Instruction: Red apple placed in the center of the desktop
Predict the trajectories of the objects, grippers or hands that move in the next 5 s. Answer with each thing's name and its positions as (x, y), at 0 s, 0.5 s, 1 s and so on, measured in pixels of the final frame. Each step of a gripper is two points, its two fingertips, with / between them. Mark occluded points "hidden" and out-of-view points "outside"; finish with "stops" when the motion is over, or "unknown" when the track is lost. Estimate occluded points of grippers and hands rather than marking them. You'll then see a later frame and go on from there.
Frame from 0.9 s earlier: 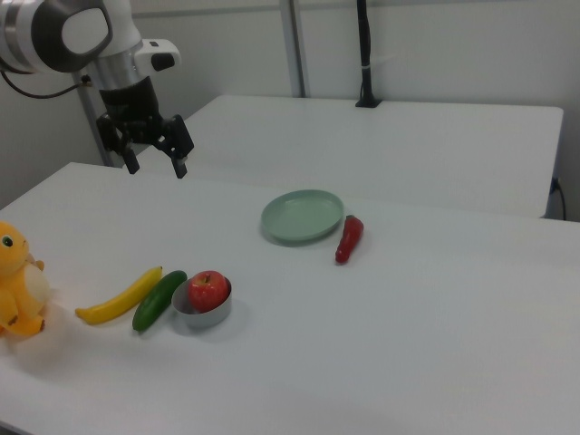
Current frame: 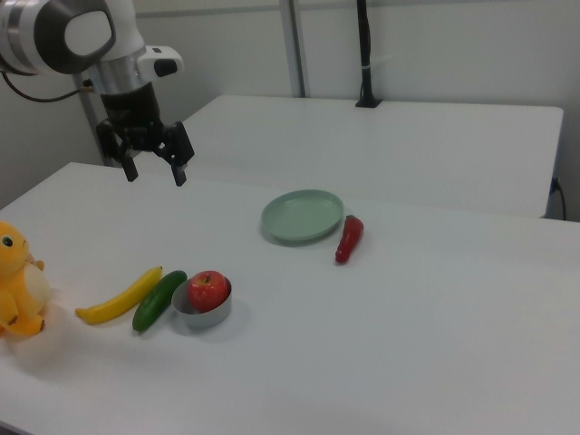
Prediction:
red apple: (208, 292) (208, 292) (208, 292) (208, 292) (208, 292) (206, 287) (204, 278) (200, 259) (194, 223) (204, 206) (247, 230)
gripper: (182, 183)/(138, 180) (185, 216)/(137, 216) (206, 252)/(161, 253) (222, 273)/(178, 274) (228, 290)/(185, 290) (225, 292)/(192, 292) (223, 289)/(192, 290) (212, 256)/(179, 257) (201, 206)/(167, 204) (220, 204)/(186, 200) (285, 235)/(251, 230)

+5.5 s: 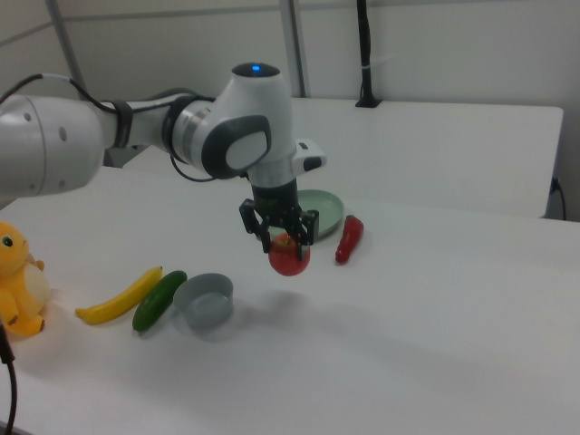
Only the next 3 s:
red apple: (289, 254) (280, 275) (278, 280) stops
gripper: (302, 257)/(271, 251) (294, 283)/(265, 276) (292, 285)/(259, 277) (291, 262)/(253, 249) (240, 190)/(202, 171) (175, 171)/(141, 149) (161, 172)/(124, 158)

